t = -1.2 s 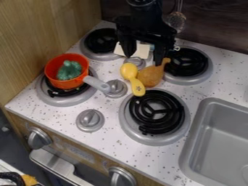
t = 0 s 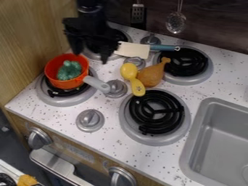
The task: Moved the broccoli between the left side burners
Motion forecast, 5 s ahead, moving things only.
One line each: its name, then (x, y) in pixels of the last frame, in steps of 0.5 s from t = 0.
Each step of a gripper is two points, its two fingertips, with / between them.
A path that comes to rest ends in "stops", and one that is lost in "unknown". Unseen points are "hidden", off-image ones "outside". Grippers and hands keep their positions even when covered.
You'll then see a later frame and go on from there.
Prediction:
green toy broccoli: (69, 71) (69, 71) (69, 71) (69, 71) (68, 71) (68, 65) (81, 50) (97, 46) (108, 53) (107, 58) (104, 60)
black robot gripper: (77, 54)/(104, 63) (65, 57)/(91, 65) (53, 61)/(79, 66) (56, 69)/(75, 72) (59, 73)/(71, 74) (60, 64)/(71, 66) (72, 47)/(83, 49) (89, 43)/(99, 45) (100, 50)/(110, 52) (98, 55)/(109, 57) (94, 54)/(110, 57)

